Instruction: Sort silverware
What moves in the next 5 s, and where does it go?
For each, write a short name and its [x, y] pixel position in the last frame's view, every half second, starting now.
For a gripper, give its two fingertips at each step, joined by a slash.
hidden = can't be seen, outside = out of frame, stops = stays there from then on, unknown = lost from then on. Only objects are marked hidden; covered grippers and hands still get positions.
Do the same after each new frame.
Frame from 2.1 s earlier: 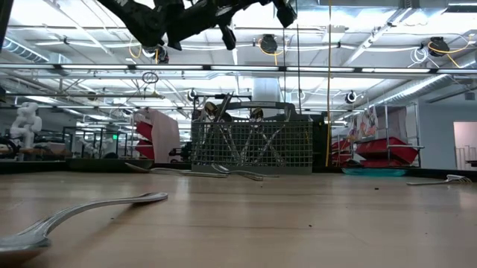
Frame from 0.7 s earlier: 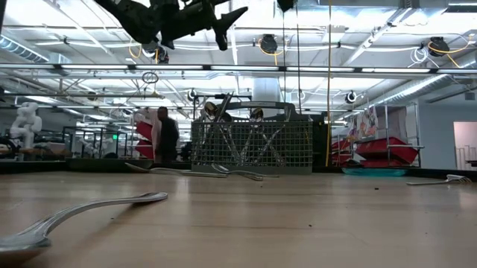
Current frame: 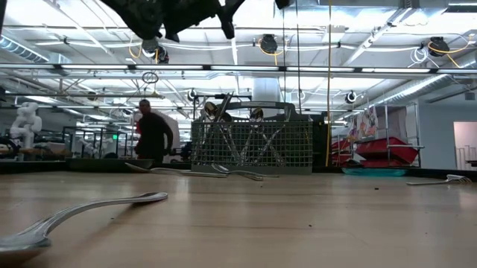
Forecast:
silver fork: hidden hidden hidden [236, 23] [253, 73] [262, 96] [267, 115] [271, 109] [269, 112] [263, 116] [262, 122]
robot's left gripper: outside outside outside [239, 27]/[239, 26] [253, 55]/[253, 55] [264, 63]/[265, 63] [275, 89]/[276, 90] [279, 93]/[282, 93] [275, 90]/[276, 89] [267, 95]/[268, 92] [268, 81]/[271, 78]
robot's right gripper: outside outside outside [274, 31]/[269, 11] [318, 24]/[322, 12] [322, 26]/[326, 16] [327, 31]/[329, 22] [331, 34]/[333, 27] stops

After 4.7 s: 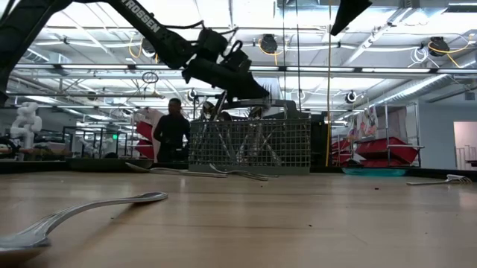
silver fork: [261, 119] [263, 125] [264, 132] [265, 136] hidden hidden hidden [268, 137] stops
silver spoon: [242, 172] [242, 172] [242, 172] [242, 172] [242, 172] [240, 165] [241, 123] [249, 39] [242, 63] [239, 73] [234, 64]
robot's left gripper: [265, 94]/[268, 92] [267, 62]/[269, 57] outside outside [150, 37]/[152, 31] [153, 41]/[155, 34] [153, 41]/[155, 34] [165, 11]/[167, 3] [168, 1]/outside [172, 5]/outside [211, 39]/[213, 33]
robot's right gripper: [332, 35]/[334, 30] [331, 34]/[335, 30] [278, 75]/[288, 75] [244, 135]/[254, 134] [244, 172]/[255, 169] [244, 183]/[245, 183] [235, 132]/[235, 132] [261, 35]/[261, 35] [238, 60]/[238, 60] [238, 75]/[238, 75] [232, 73]/[232, 73]

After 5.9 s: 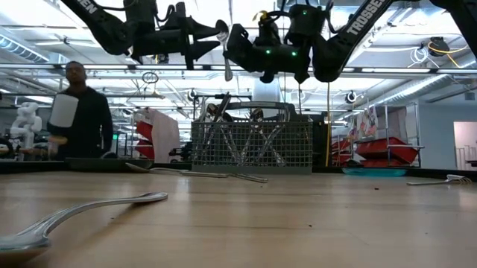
silver spoon: [225, 50] [226, 58] [227, 66] [228, 74] [236, 94] [241, 119] [244, 136] [244, 136] hidden hidden [244, 136]
silver table knife: [245, 177] [245, 177] [245, 177] [245, 177] [245, 177] [245, 177] [245, 177] [245, 177] [250, 177] [235, 175] [174, 178]
robot's left gripper: [220, 42]/[220, 30] [221, 35]/[221, 34] [220, 32]/[220, 32] [226, 48]/[226, 48] [240, 72]/[240, 72] [242, 89]/[245, 89] [237, 42]/[240, 40] [201, 1]/outside [200, 13]/[202, 11] [199, 27]/[202, 25] [214, 67]/[216, 63]
robot's right gripper: [225, 52]/[225, 52] [222, 53]/[222, 53] [230, 70]/[238, 71] [280, 25]/[294, 26] [290, 9]/[303, 11] [290, 12]/[302, 14] [288, 49]/[298, 53] [230, 136]/[247, 135] [244, 198]/[261, 197] [259, 183]/[259, 183] [259, 133]/[260, 133]

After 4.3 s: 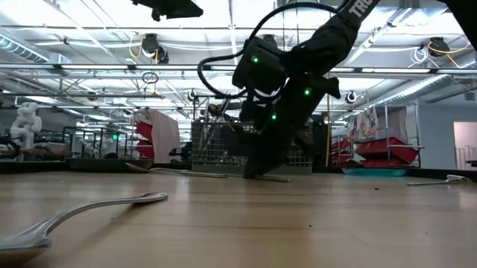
silver table knife: [257, 177] [203, 173] [131, 186] [88, 194] [88, 194] [94, 193] [110, 191] [125, 189] [135, 191] stops
silver spoon with ridged handle: [66, 221] [66, 221] [55, 222] [48, 223] stops
robot's left gripper: [200, 14]/[202, 12] [203, 53]/[206, 51] [210, 51]/[210, 47] outside [159, 1]/[159, 1] [155, 1]/[155, 1] [153, 3]/[153, 2] [155, 4]/[155, 3] [160, 57]/[160, 57] [130, 65]/[130, 65] [129, 47]/[129, 47]
robot's right gripper: [258, 198]/[259, 198] [261, 141]/[261, 141] [260, 143]/[260, 143] [223, 121]/[223, 121] [148, 125]/[148, 125] [24, 127]/[24, 127] [79, 182]/[79, 182] [169, 220]/[169, 220] [183, 218]/[183, 218] [204, 178]/[204, 178] [97, 155]/[97, 155]

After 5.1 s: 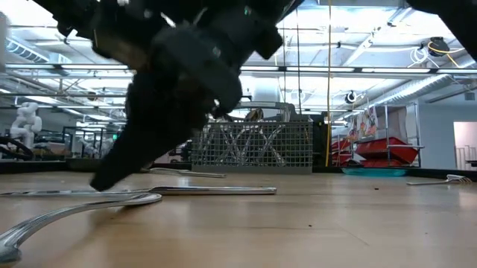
silver table knife: [136, 191] [185, 186] [253, 183] [272, 182] [274, 182] [274, 182] [271, 182] [280, 183] stops
robot's left gripper: [129, 47]/[129, 47] [130, 47]/[130, 47] [137, 43]/[138, 43] outside outside outside [229, 80]/[228, 79] [228, 144]/[228, 144] [227, 144]/[226, 145] [234, 136]/[234, 137] [225, 145]/[221, 145]
robot's right gripper: [99, 174]/[99, 174] [168, 215]/[168, 215] [212, 185]/[212, 185] [253, 105]/[253, 105] [287, 140]/[287, 140] [290, 176]/[290, 176] [290, 182]/[290, 182] [319, 205]/[319, 205] stops

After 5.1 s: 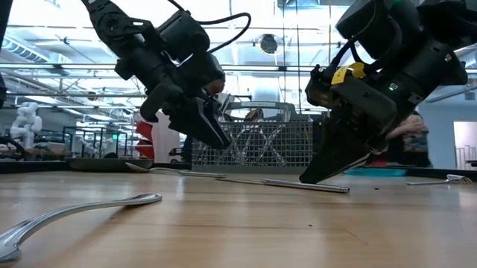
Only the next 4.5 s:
silver table knife: [282, 184] [282, 184] [282, 185] [275, 184] [271, 183] [275, 183] [279, 184] [282, 184] [279, 184] [276, 183]
robot's left gripper: [227, 144]/[221, 145] [233, 175]/[218, 186] [240, 201]/[227, 212] [241, 204]/[241, 204] [245, 199]/[245, 199] [246, 198]/[246, 198] [253, 140]/[250, 141] [243, 175]/[227, 189] [248, 202]/[242, 209] [247, 189]/[247, 189]
robot's right gripper: [320, 207]/[320, 207] [319, 206]/[319, 206] [317, 205]/[317, 205] [310, 194]/[310, 194] [284, 141]/[284, 141] [307, 193]/[307, 193] [342, 214]/[342, 214] [346, 216]/[346, 216] [345, 215]/[345, 215] [350, 211]/[350, 211]

